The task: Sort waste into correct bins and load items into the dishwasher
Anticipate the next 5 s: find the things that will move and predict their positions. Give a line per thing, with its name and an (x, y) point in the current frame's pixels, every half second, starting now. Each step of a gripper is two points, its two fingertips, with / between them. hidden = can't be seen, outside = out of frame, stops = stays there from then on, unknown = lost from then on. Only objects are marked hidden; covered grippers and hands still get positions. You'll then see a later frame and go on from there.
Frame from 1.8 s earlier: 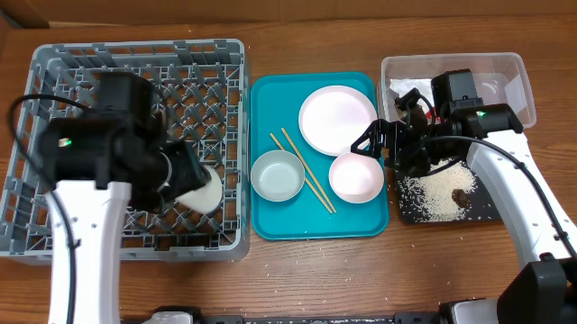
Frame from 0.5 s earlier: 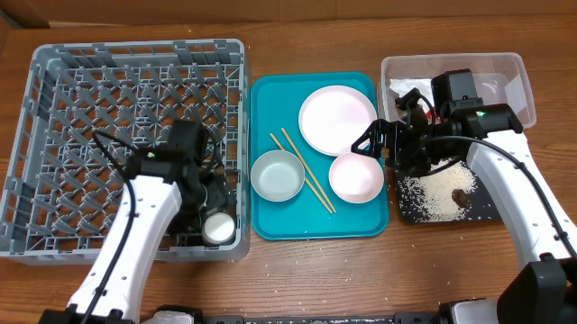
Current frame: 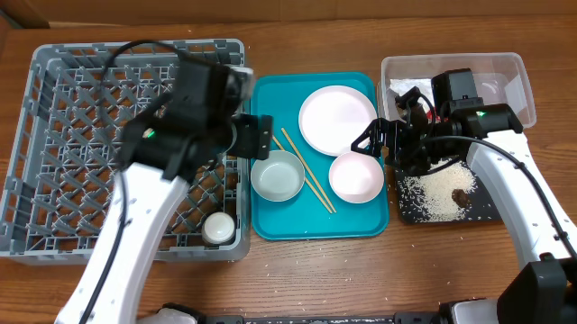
pale gray bowl: (278, 176) (278, 176) (295, 177) (295, 181) (272, 110) (195, 67) (186, 65) (199, 70) (210, 76) (216, 84) (220, 88)
wooden chopstick: (308, 170) (308, 170) (317, 163) stops
wooden chopstick: (301, 174) (301, 174) (311, 163) stops
robot's left gripper: (227, 124)/(270, 132) (274, 130)/(299, 149) (279, 156)/(286, 163) (277, 166)/(277, 166) (248, 98)/(248, 98) (161, 66)/(161, 66) (178, 64)/(178, 64) (184, 66)/(184, 66) (207, 69)/(216, 77) (210, 89)/(233, 108) (254, 88)/(300, 97)

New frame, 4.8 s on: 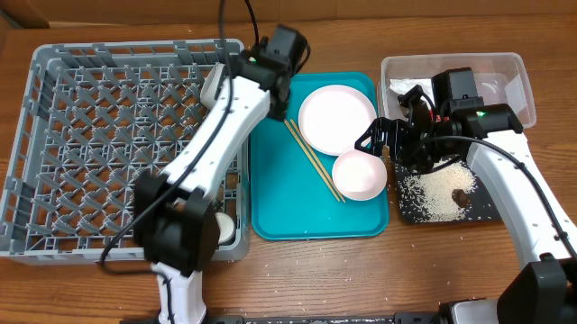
pink bowl: (360, 175) (360, 175) (360, 175) (360, 175) (360, 172) (357, 175) (296, 159) (222, 138) (180, 133) (186, 140) (183, 135)
robot's left gripper: (228, 90)/(270, 104) (290, 113)/(335, 121) (319, 136)/(352, 139) (328, 164)/(338, 165) (335, 171)/(335, 171) (330, 175)/(330, 175) (290, 142)/(290, 142) (168, 124)/(168, 124) (167, 142)/(167, 142) (175, 147)/(175, 147) (170, 137)/(170, 137)
robot's right gripper: (356, 147)/(389, 158) (358, 147)/(387, 161) (494, 108)/(527, 139) (504, 111)/(539, 144) stops

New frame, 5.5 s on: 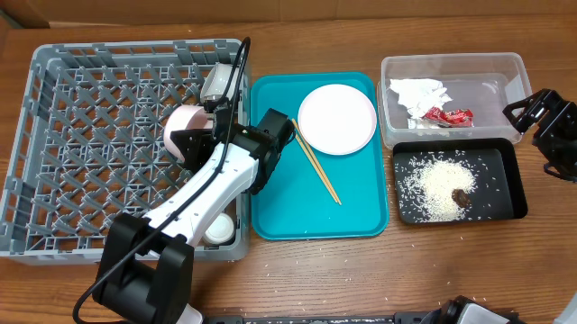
pink bowl: (186, 132) (194, 133) (206, 140) (214, 150) stops
pink plate: (337, 120) (337, 120) (337, 120) (337, 120) (337, 120) (337, 120) (337, 120) (337, 120) (337, 120) (313, 105) (283, 87)
robot's left gripper: (173, 136)/(173, 136) (178, 137)/(178, 137) (187, 144)/(201, 147) (199, 147)/(230, 153) (277, 86)/(321, 95) (300, 107)/(336, 111) (287, 97)/(315, 100) (298, 107)/(313, 109) (301, 109)/(311, 111) (304, 113)/(304, 113) (286, 81)/(286, 81)

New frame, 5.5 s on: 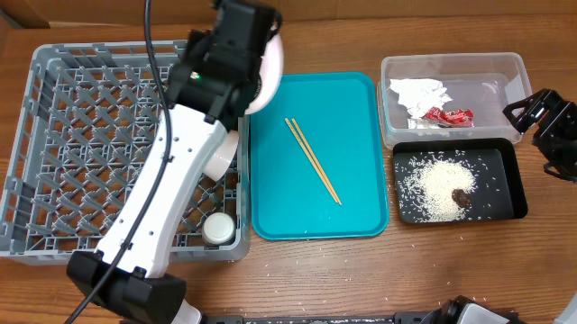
pink plate: (252, 69) (152, 51) (140, 53) (154, 66) (168, 78) (170, 77) hidden hidden (170, 77) stops
robot's left gripper: (199, 46)/(200, 46) (110, 44)/(110, 44) (119, 47)/(119, 47) (128, 58)/(128, 58) (136, 64)/(167, 72) (153, 43)/(200, 50) (263, 88)/(311, 91) (315, 133)/(349, 128) (308, 146)/(336, 138) (303, 147)/(330, 137) (304, 149)/(330, 139)

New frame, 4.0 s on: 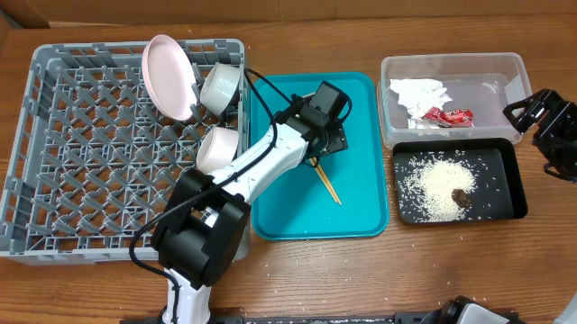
wooden chopstick: (316, 161) (316, 161) (316, 161) (316, 161) (317, 161) (322, 160) (325, 158) (281, 140) (203, 129) (196, 159) (195, 164)
wooden chopstick: (312, 160) (312, 160) (312, 160) (312, 160) (310, 161) (299, 167) (286, 175) stops
robot's left gripper: (308, 146)/(336, 138) (303, 147)/(330, 137) (304, 149)/(330, 139) (304, 148)/(330, 141) (308, 137)/(333, 129) (307, 145)/(330, 136) (327, 153)/(327, 153) (293, 107)/(293, 107) (196, 110)/(196, 110) (199, 153)/(199, 153) (199, 151)/(199, 151)

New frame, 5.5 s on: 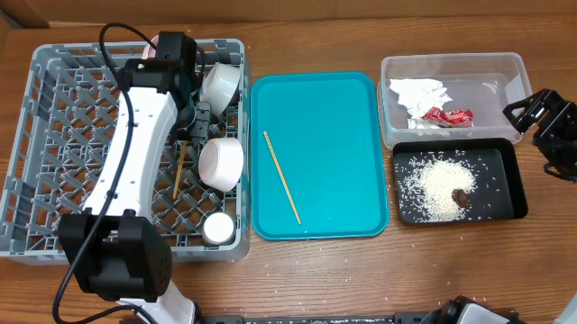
wooden chopstick: (184, 147) (175, 167) (178, 175) stops
wooden chopstick: (282, 177) (282, 177) (282, 177) (282, 177) (282, 177) (282, 177) (294, 172) (301, 168) (244, 152) (185, 152) (183, 169)
robot's left gripper: (184, 134)/(185, 134) (174, 154)/(181, 155) (181, 120)/(203, 120) (281, 127)/(303, 126) (287, 169)/(300, 166) (280, 176)/(295, 172) (292, 170)/(299, 167) (303, 167)/(303, 167) (258, 135)/(259, 135) (185, 145)/(186, 145) (185, 163)/(185, 163)

